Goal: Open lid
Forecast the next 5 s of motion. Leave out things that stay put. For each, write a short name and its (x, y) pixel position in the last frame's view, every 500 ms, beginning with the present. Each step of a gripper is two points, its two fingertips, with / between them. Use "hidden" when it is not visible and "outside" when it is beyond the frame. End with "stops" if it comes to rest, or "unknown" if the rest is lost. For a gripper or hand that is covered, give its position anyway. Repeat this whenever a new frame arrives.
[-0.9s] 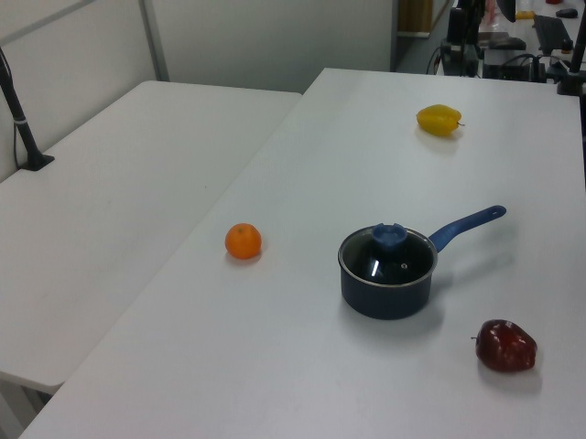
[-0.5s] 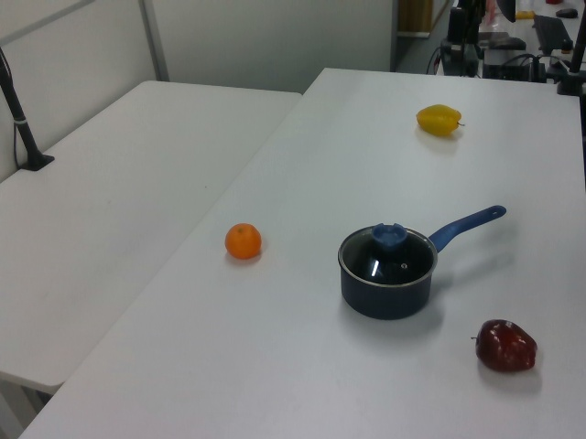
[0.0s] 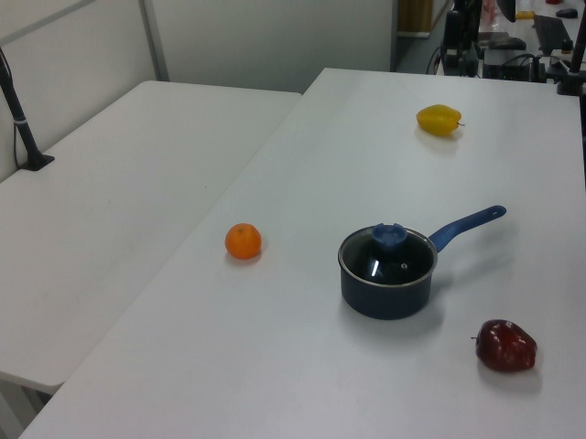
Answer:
glass lid with blue knob: (388, 254) (388, 254) (388, 254) (388, 254) (388, 254) (389, 254) (389, 229) (389, 173) (411, 155) (420, 170) (416, 182)
gripper: (464, 50)/(451, 66) (430, 88)/(427, 108) (399, 160)/(404, 185) (385, 210)/(392, 238) (384, 224)/(390, 249) (384, 229)/(388, 248) (388, 207)/(389, 225) (387, 148)/(380, 161) (413, 120)/(403, 131) (421, 152)/(412, 163) (418, 166)/(409, 177)

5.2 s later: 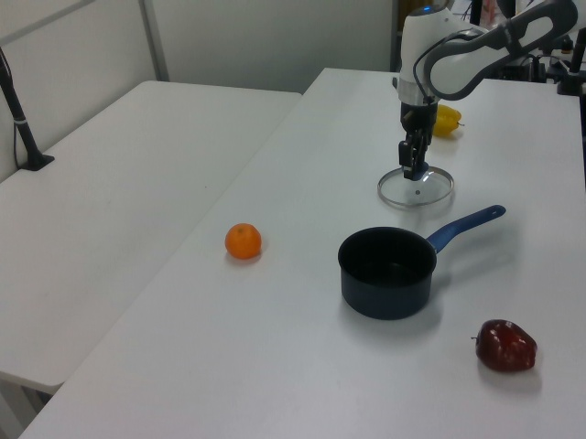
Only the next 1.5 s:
gripper: (418, 166)/(409, 178) (421, 170)/(412, 181) (423, 159)/(409, 177) (438, 103)/(425, 122)

